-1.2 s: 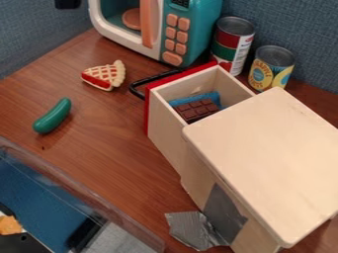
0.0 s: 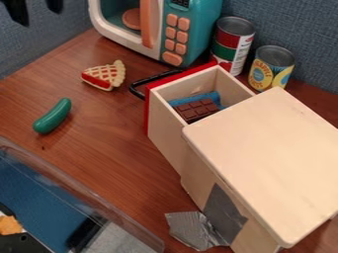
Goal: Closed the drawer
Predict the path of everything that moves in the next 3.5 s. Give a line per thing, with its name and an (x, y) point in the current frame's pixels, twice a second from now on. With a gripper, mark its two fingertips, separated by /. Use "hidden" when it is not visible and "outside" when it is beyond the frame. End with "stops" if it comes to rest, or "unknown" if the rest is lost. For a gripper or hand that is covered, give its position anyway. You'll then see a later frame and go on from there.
wooden drawer with red front and black handle: (202, 119) (202, 119) (202, 119) (206, 124) (220, 139) (235, 155) (244, 164) (244, 164)
black robot gripper: (26, 26)/(58, 13) (64, 56)/(98, 48) (95, 78)/(127, 70) (114, 97)/(145, 89) (124, 117)/(155, 110) (127, 129)/(160, 122) (130, 136)/(163, 127) (97, 66)/(118, 49)

